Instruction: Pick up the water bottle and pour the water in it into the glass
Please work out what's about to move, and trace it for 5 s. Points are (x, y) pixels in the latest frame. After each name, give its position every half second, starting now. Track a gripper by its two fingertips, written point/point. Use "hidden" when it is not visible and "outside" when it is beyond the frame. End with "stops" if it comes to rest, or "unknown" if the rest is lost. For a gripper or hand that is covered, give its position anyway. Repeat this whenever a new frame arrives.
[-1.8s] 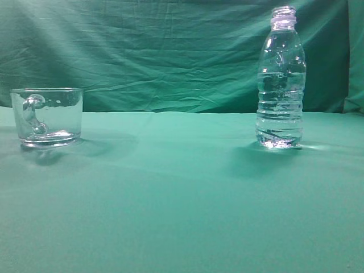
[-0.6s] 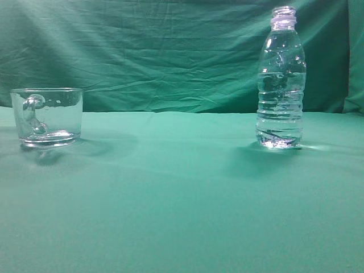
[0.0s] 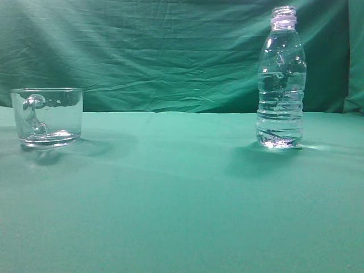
clear plastic water bottle: (281, 79) (281, 79) (281, 79) (281, 79) (281, 79) (281, 79) (282, 79) (284, 79) (272, 61) (249, 33) (183, 24)
robot's right gripper: outside outside outside (354, 32)/outside (287, 46)/(332, 48) (270, 69)/(315, 73) (249, 90)/(289, 93) (248, 92)/(279, 95) (251, 93)/(270, 94) (223, 46)/(239, 45) (165, 42)/(178, 36)

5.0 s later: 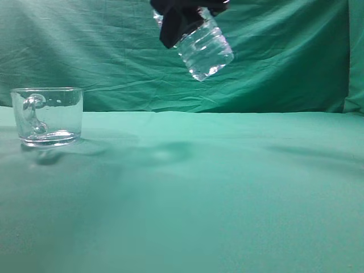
clear plastic water bottle: (183, 24) (119, 54) (110, 63) (103, 59) (104, 59) (108, 59) (112, 59) (113, 59) (113, 58) (122, 36) (165, 8)
robot's right gripper: (165, 42)/(178, 36) (113, 79)/(123, 69) (111, 84)/(115, 71) (107, 77)/(106, 62) (108, 75)/(106, 60) (118, 75)/(116, 60) (118, 74)/(115, 59) (118, 74)/(115, 59) (118, 74)/(115, 59) (110, 68)/(120, 57) outside

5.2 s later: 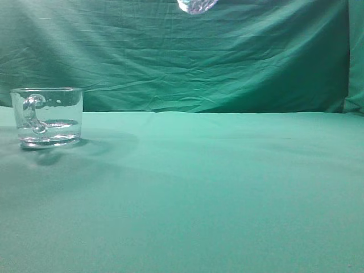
clear plastic water bottle: (185, 0) (231, 12) (276, 25) (295, 45) (278, 73) (272, 78) (269, 79) stops
robot's right gripper: outside outside (288, 19)/(306, 19) (254, 63)/(271, 64) (251, 95)/(266, 96) (241, 96)/(258, 97) (237, 79)/(271, 82) outside outside outside outside

